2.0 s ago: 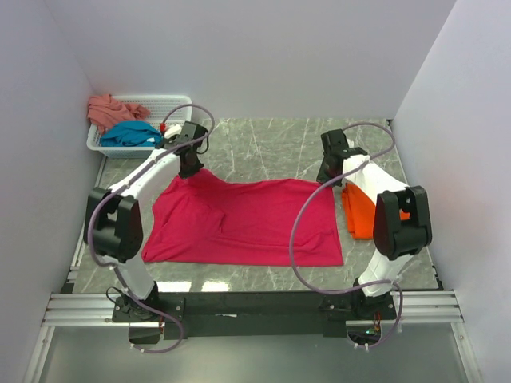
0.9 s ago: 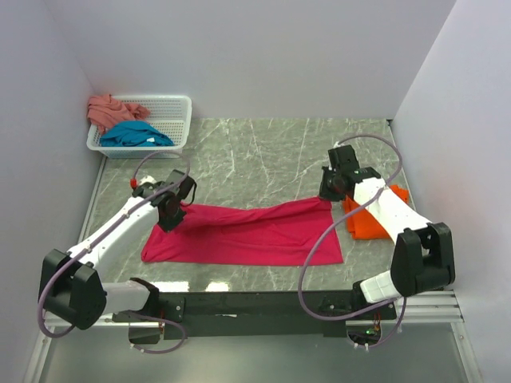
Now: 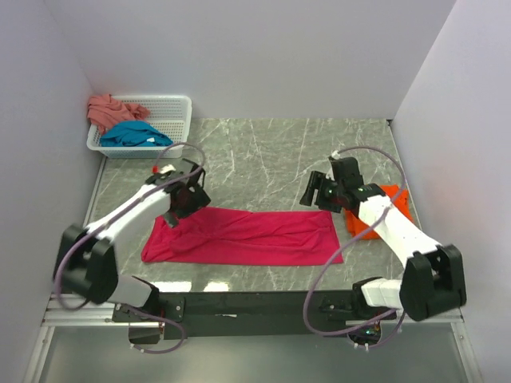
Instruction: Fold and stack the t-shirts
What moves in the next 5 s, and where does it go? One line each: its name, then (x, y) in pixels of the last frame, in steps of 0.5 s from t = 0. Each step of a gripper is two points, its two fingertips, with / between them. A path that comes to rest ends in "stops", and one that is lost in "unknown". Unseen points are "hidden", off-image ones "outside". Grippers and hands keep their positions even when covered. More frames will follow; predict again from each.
crimson t-shirt: (243, 236) (244, 237) (244, 237) (242, 236) (239, 235) (237, 233) stops
robot's left gripper: (179, 223)/(202, 207) (193, 252)/(217, 239) (189, 236)/(215, 225) (175, 224)/(197, 208) (175, 218)/(194, 201) (173, 208)/(192, 192) (159, 232)/(178, 214) (166, 224)/(166, 224) (161, 202)/(161, 202) (146, 223)/(164, 204) (166, 212)/(186, 193)
robot's right gripper: (301, 202)/(318, 207) (299, 214)/(318, 218) (313, 218)/(333, 223) (315, 218)/(335, 223) (332, 240)/(353, 248) (313, 225)/(333, 232) (292, 221)/(310, 227) (294, 223)/(312, 229) stops

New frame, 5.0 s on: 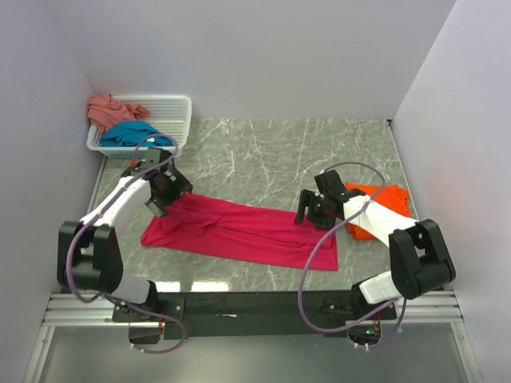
crimson t-shirt: (236, 231) (243, 231) (255, 220) (257, 214) stops
robot's left gripper: (169, 212)/(189, 193) (187, 212)/(208, 199) (245, 159)/(265, 150) (252, 143)/(271, 134) (238, 121)/(260, 113) (237, 155)/(247, 152) (242, 152)/(244, 151) (240, 152)/(240, 152) (235, 147)/(235, 147) (223, 163)/(243, 160) (234, 166)/(247, 163)
robot's right gripper: (295, 223)/(314, 227) (291, 225)/(310, 229) (262, 286)/(277, 280) (261, 255)/(277, 248) (265, 212)/(283, 213) (261, 234)/(278, 236) (261, 247)/(277, 249) (258, 246)/(274, 249) (256, 246)/(272, 249) stops

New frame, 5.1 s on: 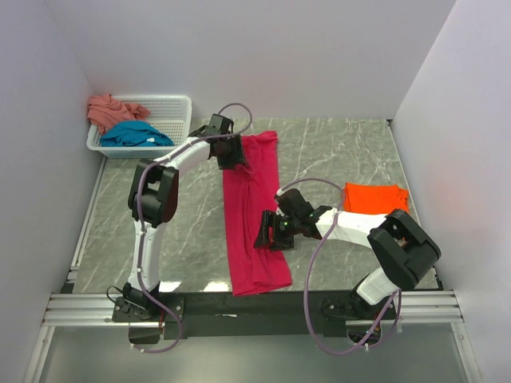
robot's left gripper: (235, 168)/(247, 165) (239, 170)/(246, 168) (242, 171)/(242, 171) (236, 170)/(236, 170) (224, 178)/(241, 173) (235, 151)/(257, 145) (240, 158)/(261, 153) (243, 150)/(262, 143) (234, 134)/(255, 127) (211, 248)/(236, 241) (220, 282)/(236, 278)
robot's right gripper: (254, 246)/(269, 249) (255, 246)/(270, 249) (255, 246)/(270, 249) (255, 246)/(270, 249) (255, 246)/(271, 249) (265, 246)/(282, 247) (262, 250)/(279, 249) (263, 250)/(280, 248) (264, 235)/(281, 233) (273, 270)/(289, 268) (268, 277)/(283, 278)

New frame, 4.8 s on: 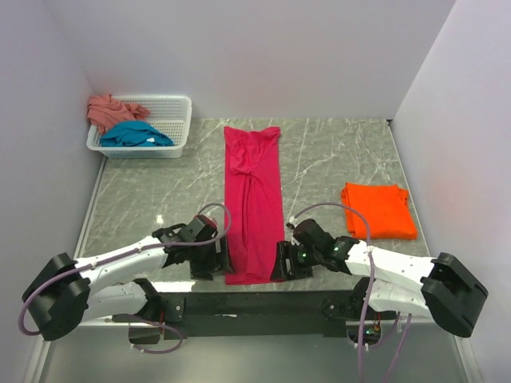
crimson t-shirt: (253, 207) (253, 207) (254, 210) (254, 192) (254, 183) (254, 180) (254, 180) (254, 180) (254, 187) (256, 202) (257, 202)
robot's left gripper: (213, 277)/(234, 272) (232, 283)/(232, 283) (226, 282)/(226, 282) (231, 227)/(231, 227) (231, 182)/(231, 182) (231, 180)/(235, 178) (212, 184)/(235, 172) (216, 226)/(233, 218) (229, 224)/(229, 224) (229, 241)/(229, 241) (223, 235)/(223, 235)
robot's right gripper: (271, 278)/(286, 278) (276, 278)/(278, 278) (281, 283)/(281, 283) (272, 226)/(272, 226) (270, 187)/(270, 187) (270, 182)/(271, 182) (269, 186)/(285, 188) (274, 222)/(284, 224) (279, 225)/(280, 225) (272, 248)/(272, 248) (282, 244)/(282, 244)

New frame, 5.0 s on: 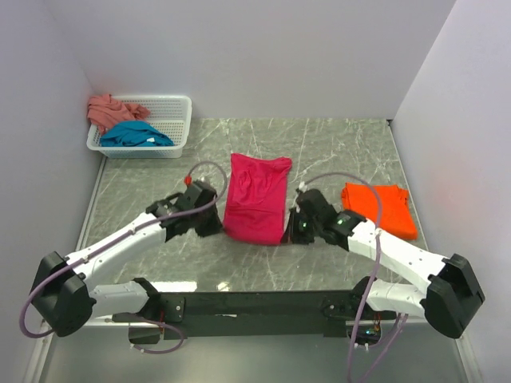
crimson t-shirt: (257, 200) (259, 185) (257, 176) (257, 174) (256, 174) (256, 173) (256, 172) (267, 186) (297, 199) (333, 203) (368, 206)
robot's left gripper: (224, 230)/(224, 230) (231, 169)/(231, 169) (233, 147)/(233, 147) (231, 150)/(241, 145) (215, 151)/(238, 142) (204, 177)/(227, 165) (200, 176)/(223, 163) (194, 182)/(217, 169) stops
robot's right gripper: (282, 240)/(282, 240) (290, 186)/(290, 186) (289, 160)/(289, 160) (281, 154)/(290, 157) (281, 167)/(296, 173) (274, 181)/(285, 185) (275, 180)/(280, 181) (281, 186)/(281, 186) (329, 213)/(329, 213) (362, 205)/(362, 205) (378, 192)/(378, 192)

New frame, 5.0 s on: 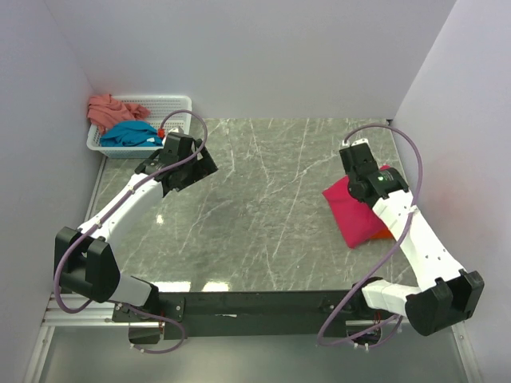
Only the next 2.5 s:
crimson t-shirt: (366, 206) (376, 209) (381, 211) (384, 211) (387, 212) (390, 212)
robot's left gripper: (192, 181)/(215, 168) (191, 181)/(214, 168) (189, 181)/(213, 168) (187, 181)/(211, 168) (178, 178)/(201, 163) (166, 190)/(189, 172)
robot's right gripper: (377, 192)/(377, 192) (398, 188)/(398, 188) (407, 198)/(410, 198) (393, 183)/(422, 188) (376, 170)/(402, 183) (353, 186)/(374, 198)

